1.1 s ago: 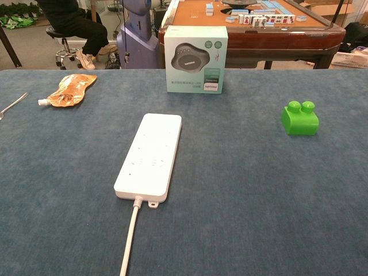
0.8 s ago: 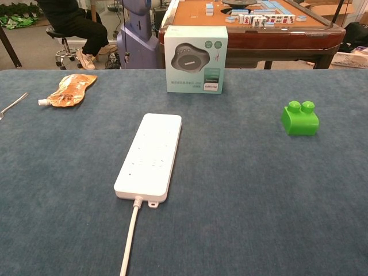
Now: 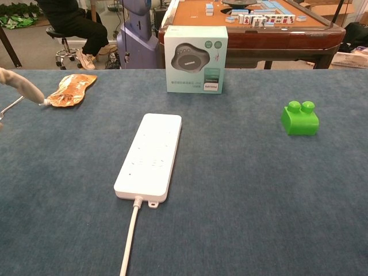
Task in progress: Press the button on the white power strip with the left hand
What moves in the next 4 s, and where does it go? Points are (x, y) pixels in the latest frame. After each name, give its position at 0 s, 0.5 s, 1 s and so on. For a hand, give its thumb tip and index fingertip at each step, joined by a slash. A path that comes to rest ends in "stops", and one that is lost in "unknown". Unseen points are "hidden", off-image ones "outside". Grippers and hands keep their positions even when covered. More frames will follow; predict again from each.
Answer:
robot hand: (1, 125)/(43, 102) (75, 164)/(117, 145) (103, 171)/(139, 155) (101, 181)/(135, 168) (108, 181)/(139, 167) (112, 182)/(142, 170) (116, 185)/(146, 172) (116, 190)/(147, 177) (116, 190)/(147, 177)

